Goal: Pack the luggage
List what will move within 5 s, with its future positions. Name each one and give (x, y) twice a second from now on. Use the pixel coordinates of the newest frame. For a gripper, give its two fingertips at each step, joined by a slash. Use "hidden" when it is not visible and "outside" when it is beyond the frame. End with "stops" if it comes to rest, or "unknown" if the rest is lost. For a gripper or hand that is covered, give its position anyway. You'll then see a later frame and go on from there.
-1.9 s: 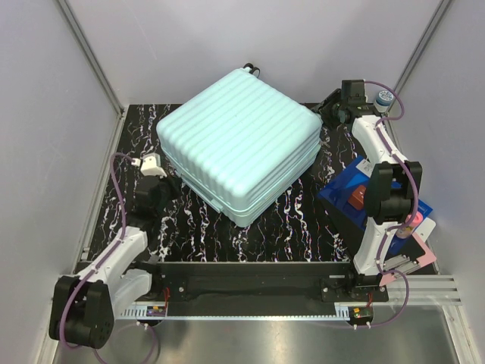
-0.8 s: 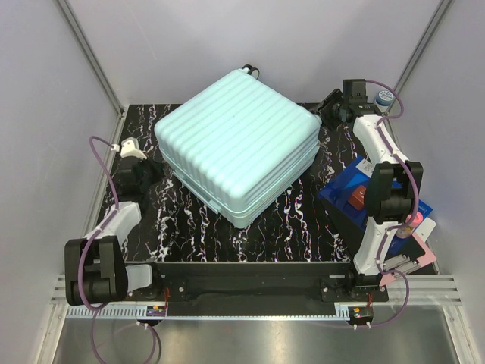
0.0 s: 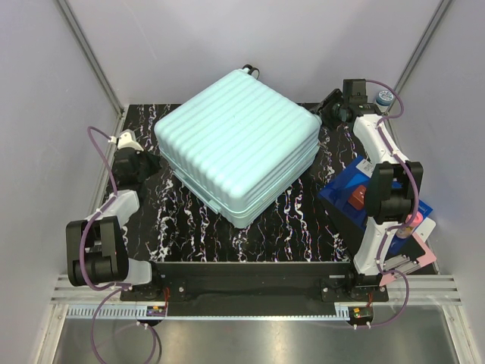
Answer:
mint ribbed hard-shell suitcase: (238, 146) (236, 149) (235, 149) (235, 149) (235, 149) (235, 149) (235, 149) (236, 149) (241, 150) (248, 151) (258, 153)
robot's left gripper: (156, 158)/(156, 158) (154, 156)/(154, 156) (153, 157)/(153, 157) (153, 157)/(153, 157) (153, 157)/(153, 157) (152, 157)/(152, 157) (152, 157)/(152, 157) (152, 157)/(152, 157) (155, 160)/(155, 160) (161, 162)/(161, 162) (173, 162)/(173, 162)
robot's right gripper: (311, 113)/(319, 123) (318, 114)/(332, 125) (322, 116)/(343, 121) (232, 142)/(250, 133) (175, 223)/(185, 207) (175, 206)/(186, 191) (178, 198)/(190, 185) (186, 196)/(193, 190) (198, 195)/(198, 195) (209, 199)/(209, 199) (223, 204)/(223, 204)

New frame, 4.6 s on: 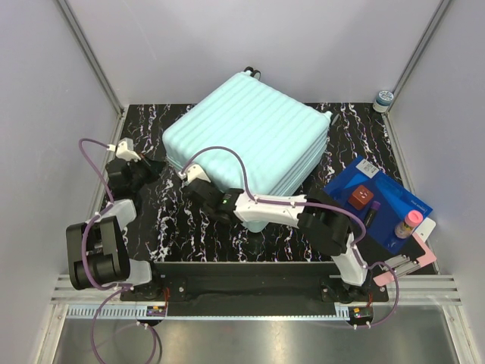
mint ribbed hard-shell suitcase: (249, 151) (259, 153) (270, 155) (276, 156) (276, 157) (273, 161) (269, 165) stops
robot's left gripper: (162, 162)/(162, 162) (177, 162)/(177, 162) (185, 163)/(185, 163) (189, 160)/(189, 160) (188, 160)/(188, 160) (184, 166)/(184, 166) (182, 170)/(182, 170) (184, 167)/(184, 167) stops
robot's right gripper: (211, 200)/(211, 200) (228, 206)/(228, 206) (235, 208)/(235, 208) (237, 208)/(237, 208) (235, 209)/(235, 209) (228, 216)/(228, 216) (226, 223)/(226, 223) (226, 223)/(226, 223) (227, 254)/(238, 231) (283, 153)/(313, 153) (359, 174)/(379, 193)

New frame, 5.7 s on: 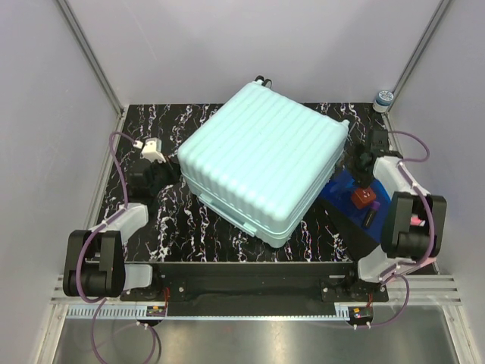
mint ribbed hard-shell suitcase: (264, 162) (253, 152) (248, 147) (245, 144) (245, 144) (251, 142) (259, 140) (261, 140) (262, 140) (264, 141) (269, 143)
robot's left gripper: (181, 165)/(181, 165) (178, 167)/(178, 167) (177, 171)/(177, 171) (178, 171)/(178, 171) (178, 171)/(178, 171) (187, 172)/(187, 172) (197, 175)/(197, 175) (200, 176)/(200, 176) (200, 176)/(200, 176) (199, 174)/(199, 174) (201, 170)/(201, 170)
robot's right gripper: (336, 168)/(352, 182) (329, 135)/(345, 147) (314, 120)/(330, 129) (323, 115)/(342, 124) (256, 134)/(274, 125) (222, 207)/(231, 191) (236, 216)/(245, 198) (239, 211)/(247, 194) (245, 199)/(245, 198) (245, 199)/(245, 199) (254, 202)/(254, 202)

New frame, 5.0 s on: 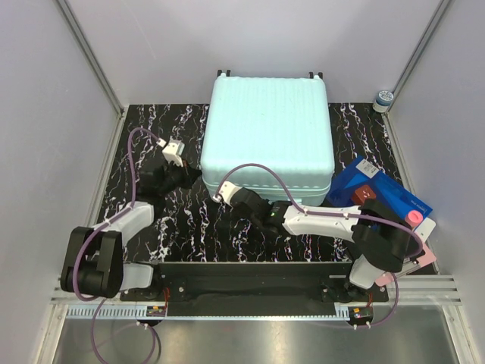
mint ribbed hard-shell suitcase: (268, 143) (275, 145) (288, 152) (291, 154) (289, 154) (289, 154) (288, 153) (271, 151) (249, 149) (250, 149) (255, 148)
robot's left gripper: (201, 170)/(201, 170) (206, 166)/(206, 166) (215, 163)/(215, 163) (217, 160)/(217, 160) (217, 160)/(217, 160) (217, 161)/(217, 161) (217, 164)/(217, 164) (207, 176)/(207, 176) (198, 185)/(198, 185) (201, 184)/(201, 184) (208, 183)/(208, 183)
robot's right gripper: (253, 202)/(253, 202) (261, 205)/(261, 205) (273, 213)/(273, 213) (273, 216)/(287, 203) (266, 164)/(289, 152) (361, 104)/(379, 116) (341, 126)/(353, 136) (305, 108)/(319, 113) (287, 108)/(303, 112) (316, 91)/(338, 103) (330, 131)/(346, 145)

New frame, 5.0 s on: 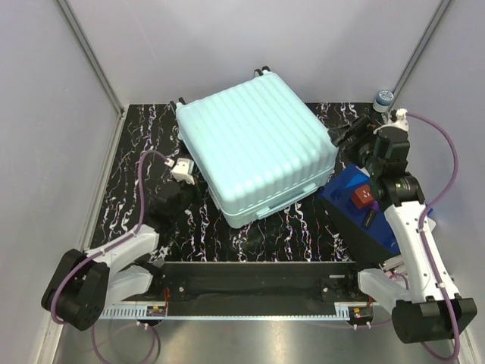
mint ribbed hard-shell suitcase: (255, 148) (260, 147) (261, 146) (261, 146) (261, 146) (260, 144) (262, 145) (264, 147) (266, 148) (280, 150) (281, 150)
robot's left gripper: (208, 183)/(208, 183) (217, 182)/(217, 182) (217, 182)/(217, 182) (217, 182)/(217, 182) (217, 182)/(217, 182) (215, 181)/(215, 181) (210, 179)/(210, 179) (201, 173)/(201, 173) (197, 169)/(197, 169) (183, 163)/(183, 163) (209, 177)/(218, 181)
robot's right gripper: (330, 131)/(345, 145) (315, 176)/(325, 190) (305, 192)/(315, 206) (299, 192)/(308, 205) (296, 194)/(303, 204) (298, 196)/(298, 196) (301, 196)/(301, 196) (307, 199)/(307, 199) (309, 199)/(310, 199) (335, 189)/(335, 189) (334, 188)/(334, 188)

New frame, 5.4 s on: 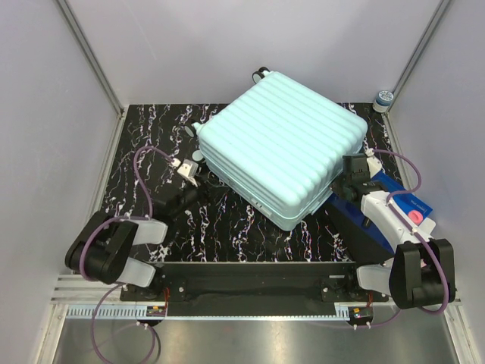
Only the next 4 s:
mint ribbed hard-shell suitcase: (282, 150) (282, 150) (282, 150) (282, 150) (282, 150) (278, 146) (274, 142) (270, 138) (268, 135)
robot's left gripper: (217, 180)/(228, 186) (226, 179)/(236, 184) (226, 177)/(234, 181) (234, 180)/(234, 180) (230, 177)/(230, 177) (219, 173)/(219, 173) (206, 167)/(206, 167) (197, 164)/(197, 164) (192, 162)/(192, 162)
robot's right gripper: (334, 188)/(334, 188) (334, 188)/(334, 188) (334, 188)/(334, 188) (334, 187)/(334, 187) (335, 187)/(335, 187) (335, 186)/(335, 186) (332, 176)/(332, 176) (329, 166)/(329, 166) (328, 160)/(328, 160)

